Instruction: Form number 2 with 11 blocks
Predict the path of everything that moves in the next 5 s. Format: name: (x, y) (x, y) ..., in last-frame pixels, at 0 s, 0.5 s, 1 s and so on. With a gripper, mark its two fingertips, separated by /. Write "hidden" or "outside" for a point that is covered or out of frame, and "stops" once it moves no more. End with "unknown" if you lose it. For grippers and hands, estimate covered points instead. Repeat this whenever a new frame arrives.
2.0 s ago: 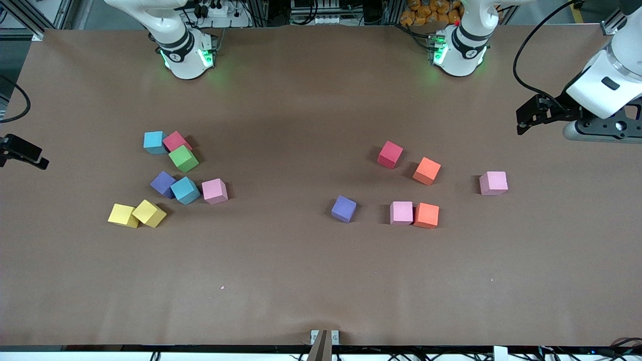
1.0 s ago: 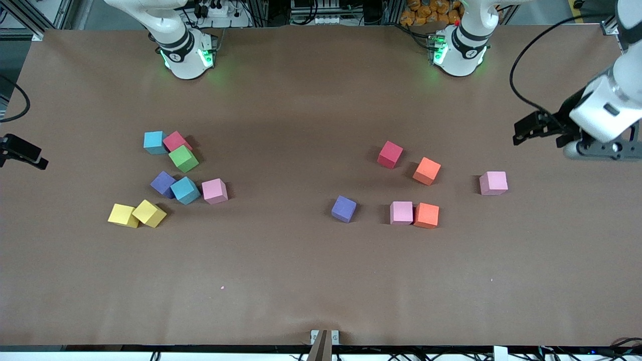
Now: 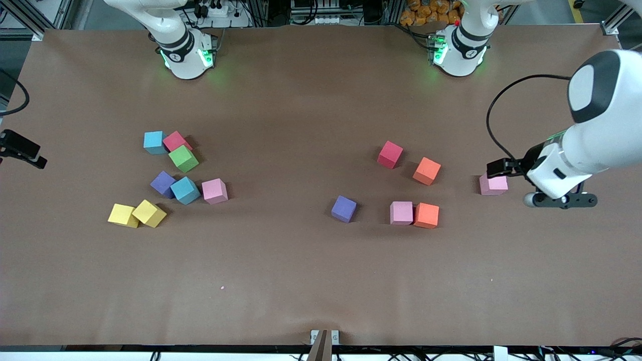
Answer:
robot's left gripper: (490, 175)/(524, 176) (471, 183)/(503, 183) (440, 183)/(470, 179) (423, 177)/(450, 170) (421, 175)/(446, 165) (422, 179)/(442, 163) (422, 176)/(439, 157) (418, 180)/(433, 160) (420, 183)/(432, 163) (420, 184)/(431, 164) (419, 183)/(426, 170)

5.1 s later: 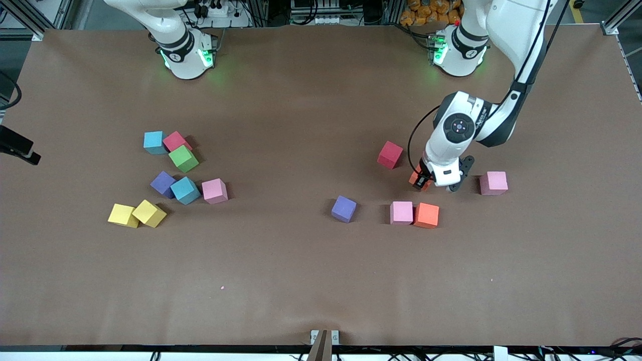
orange block: (421, 178) (387, 162) (362, 142) (338, 122) (323, 111) (313, 115) (308, 120) hidden hidden hidden (307, 118)
robot's left gripper: (418, 185)/(426, 172) (381, 169)/(391, 158) (335, 136)/(349, 130) (325, 120)/(340, 117) (314, 108)/(329, 109) (304, 114)/(319, 114) (299, 121)/(314, 121) (298, 119)/(320, 121) (297, 138)/(323, 137) (328, 176)/(355, 168) (365, 180)/(390, 169)
robot's right gripper: outside/(37, 161) (3, 153)/(46, 153) (51, 156)/(94, 149) (89, 156)/(128, 148) (132, 183)/(164, 177) (177, 186)/(206, 179) (202, 195)/(227, 188) (201, 195)/(226, 188) (204, 195)/(229, 189) (211, 194)/(226, 190) (210, 186)/(226, 178)

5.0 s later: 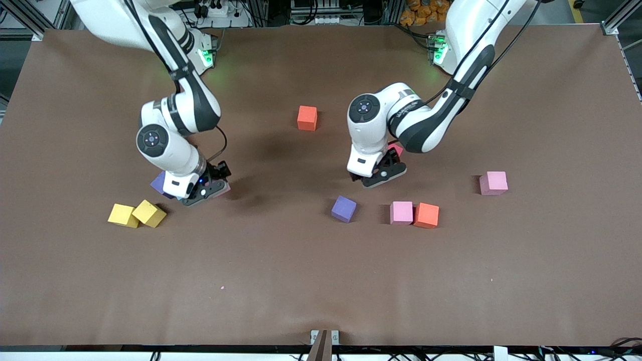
pink block: (217, 186) hidden (280, 125) (282, 119) (285, 118) stops
red block: (390, 154) (390, 154) (390, 154) (390, 154) (391, 155) (391, 155) (386, 153) (380, 150) (371, 144) (364, 138) (357, 132)
robot's left gripper: (363, 181)/(388, 170) (396, 175)/(417, 159) (398, 174)/(410, 153) (392, 168)/(404, 147) (385, 162)/(398, 143) (387, 162)/(394, 149) (388, 169)/(391, 154) (384, 163)/(384, 148) (370, 152)/(370, 137) (366, 146)/(366, 131) (357, 139)/(357, 125)
robot's right gripper: (209, 188)/(225, 181) (241, 162)/(254, 149) (271, 135)/(278, 120) (275, 126)/(278, 112) (286, 123)/(288, 110) (286, 127)/(287, 114) (287, 127)/(288, 114) (289, 127)/(290, 113) (289, 129)/(291, 109) (288, 123)/(290, 101) (265, 124)/(272, 100)

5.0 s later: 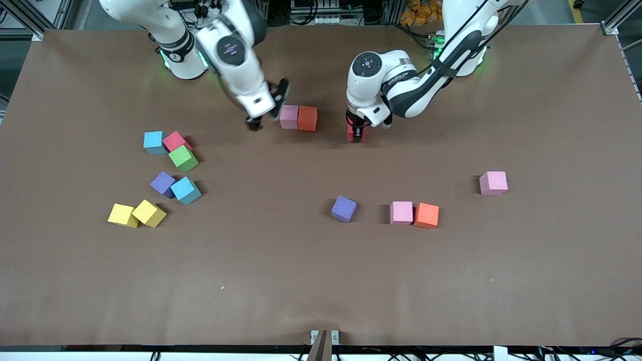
red block: (356, 131) (342, 123) (334, 121) (329, 120) stops
light blue block: (186, 191) (186, 191) (186, 191) (187, 192) (188, 194) (188, 195) (200, 192) (227, 182) (259, 170) (300, 156) (317, 152)
robot's left gripper: (356, 139)/(356, 124) (342, 130)/(343, 116) (331, 128)/(333, 114) (326, 130)/(328, 116) (324, 129)/(326, 116) (324, 129)/(325, 115) (328, 133)/(330, 112) (334, 142)/(335, 119) (366, 169)/(362, 145) (403, 197)/(395, 172) (417, 215)/(412, 188)
robot's right gripper: (259, 127)/(267, 104) (192, 167)/(210, 146) (165, 195)/(187, 177) (169, 199)/(190, 182) (178, 197)/(197, 183) (182, 202)/(195, 192) (193, 196)/(207, 186) (220, 186)/(235, 178) (252, 171)/(268, 167) (293, 155)/(309, 157) (312, 153)/(327, 156)

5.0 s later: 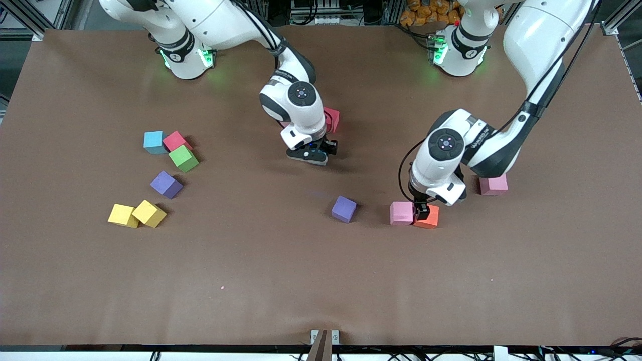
light blue block: (317, 152) hidden hidden hidden (321, 143) (322, 141) (324, 138) stops
robot's left gripper: (417, 214)/(411, 187) (411, 220)/(409, 193) (406, 220)/(404, 194) (406, 224)/(404, 197) (405, 223)/(403, 197) (401, 222)/(399, 196) (401, 220)/(400, 199) (403, 223)/(402, 206) stops
robot's right gripper: (311, 154)/(326, 156) (315, 150)/(329, 152) (312, 150)/(327, 152) (312, 149)/(327, 150) (315, 146)/(330, 146) (315, 144)/(330, 144) (317, 140)/(331, 141) (317, 139)/(332, 139) (317, 138)/(332, 138) (312, 137)/(336, 136) (305, 133)/(332, 134)

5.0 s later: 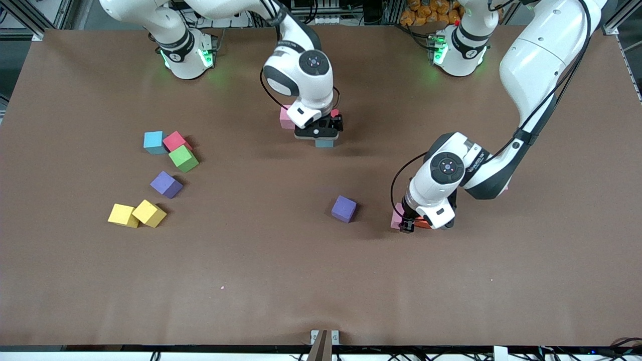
pink block: (402, 217) (387, 212) (354, 191) hidden hidden hidden hidden (327, 153) hidden hidden hidden
robot's left gripper: (402, 227)/(405, 210) (389, 222)/(395, 206) (349, 194)/(361, 183) (325, 173)/(343, 169) (318, 164)/(335, 162) (315, 165)/(332, 164) (315, 159)/(331, 158) (316, 155)/(332, 155) (315, 153)/(332, 153) stops
robot's right gripper: (306, 134)/(332, 135) (264, 151)/(292, 152) (199, 173)/(230, 172) (158, 184)/(187, 177) (142, 192)/(169, 183) (148, 185)/(172, 192) (148, 167)/(168, 181) (153, 172)/(171, 188) (163, 171)/(180, 188) (161, 172)/(177, 189) (160, 175)/(175, 192)

